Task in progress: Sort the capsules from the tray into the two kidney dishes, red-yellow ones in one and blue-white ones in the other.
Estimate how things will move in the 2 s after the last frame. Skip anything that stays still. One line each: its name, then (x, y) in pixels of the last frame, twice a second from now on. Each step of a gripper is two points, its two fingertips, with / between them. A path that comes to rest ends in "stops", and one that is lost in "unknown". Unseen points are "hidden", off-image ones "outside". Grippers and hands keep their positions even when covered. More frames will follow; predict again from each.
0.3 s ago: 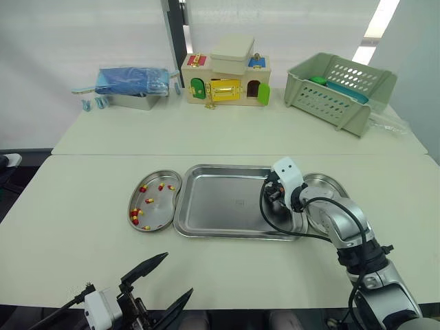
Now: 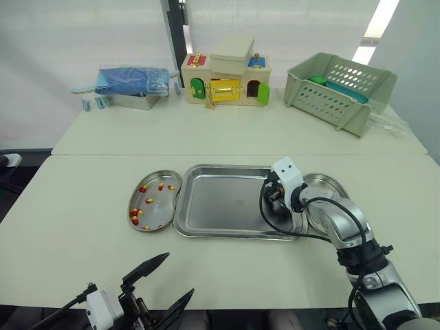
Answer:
blue-white capsule: hidden hidden (317, 190) (329, 196) (335, 200)
left gripper: (170, 253)/(195, 288) (170, 251)/(195, 285) (185, 254)/(203, 298) (188, 254)/(203, 301) (189, 254)/(203, 302)
right gripper: (272, 191)/(268, 197) (271, 192)/(268, 196) (318, 187)/(313, 194) (336, 188)/(325, 202) (347, 189)/(332, 206)

